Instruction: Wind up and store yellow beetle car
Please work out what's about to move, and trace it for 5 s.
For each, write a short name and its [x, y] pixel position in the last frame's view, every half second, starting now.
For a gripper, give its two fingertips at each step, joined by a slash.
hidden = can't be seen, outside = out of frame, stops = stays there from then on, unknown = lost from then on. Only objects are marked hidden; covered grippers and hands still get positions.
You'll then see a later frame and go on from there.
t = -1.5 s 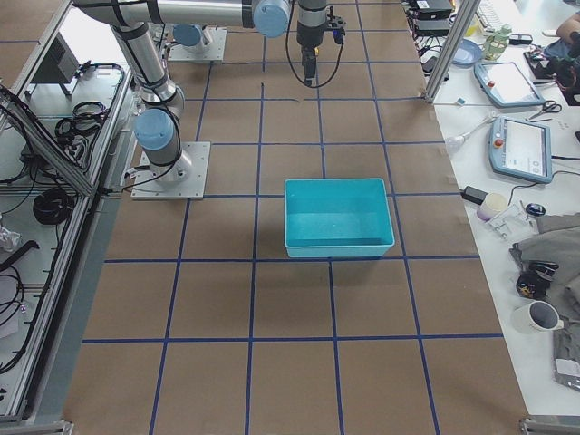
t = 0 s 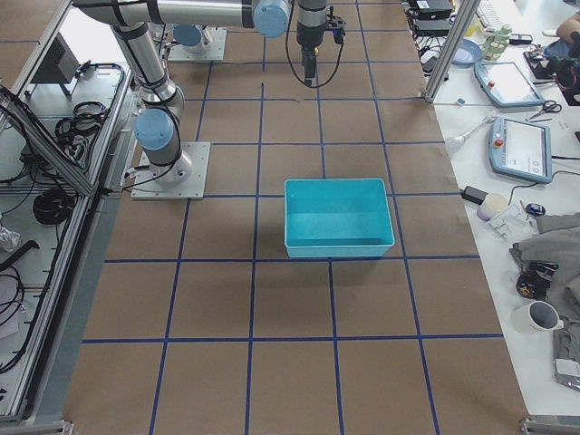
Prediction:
robot's left gripper: outside outside outside/[309, 3] [324, 15]/[307, 19] [328, 25]/[310, 26] [325, 37]/[308, 37] [323, 40]/[307, 40] [323, 44]/[307, 44] [319, 46]/[308, 46] [318, 45]/[310, 45] [317, 40]/[309, 41]

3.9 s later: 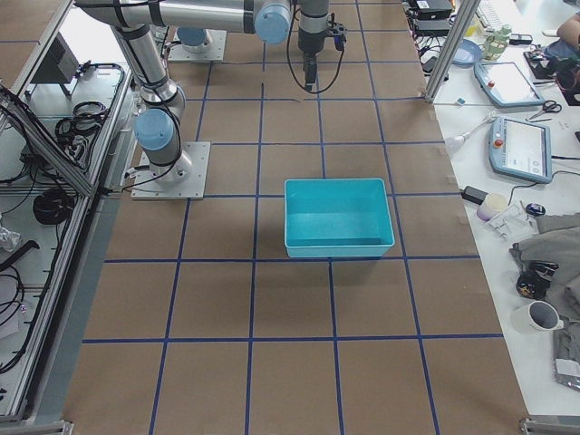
yellow toy beetle car: hidden hidden hidden hidden hidden hidden hidden [319, 57] [335, 109] [355, 170] [357, 175]
robot's left gripper: [321, 45]/[306, 46] [319, 46]/[310, 46] [317, 42]/[309, 42] [316, 36]/[308, 37] [315, 33]/[307, 33] [314, 30]/[306, 30] [315, 28]/[305, 29] [321, 24]/[304, 25] [326, 24]/[310, 28] [329, 18]/[316, 24] [326, 7]/[321, 16]
robot's right gripper: [306, 72]/[308, 90] [306, 73]/[307, 91] [305, 72]/[307, 90] [306, 71]/[308, 88] [306, 74]/[308, 90] [306, 75]/[307, 92] [306, 75]/[308, 91] [306, 75]/[308, 91] [306, 75]/[307, 91] [306, 77]/[308, 93] [321, 87]/[326, 103]

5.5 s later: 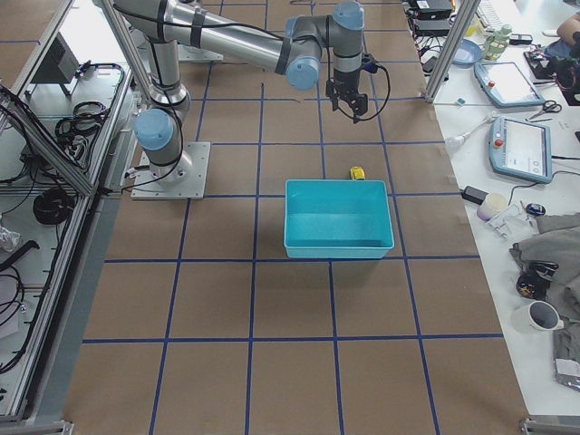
yellow toy beetle car: [358, 175] [358, 175] [358, 175] [358, 175] [358, 174] [359, 173] [360, 159] [358, 154] [349, 172] [341, 199] [337, 210]
robot's left gripper: outside/[325, 1] outside stops
robot's right gripper: [336, 111]/[355, 123] [341, 134]/[365, 142] [348, 158]/[372, 163] [348, 169]/[371, 172] [346, 173]/[369, 175] [352, 175]/[363, 176] [354, 157]/[366, 158] [352, 140]/[365, 142] [343, 166]/[356, 169] [334, 195]/[348, 198] [332, 210]/[345, 213]

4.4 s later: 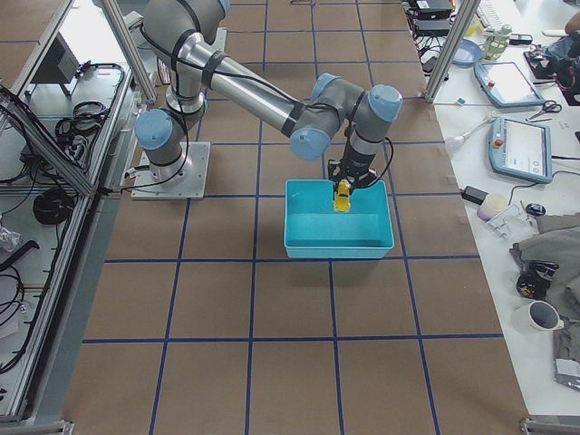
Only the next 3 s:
yellow toy beetle car: [342, 197] [338, 208] [334, 219] stops
robot's right gripper: [335, 190]/[349, 193] [332, 208]/[345, 211] [330, 213]/[342, 216] [327, 201]/[354, 207] [324, 164]/[348, 179] [326, 115]/[332, 135] [321, 81]/[323, 100]

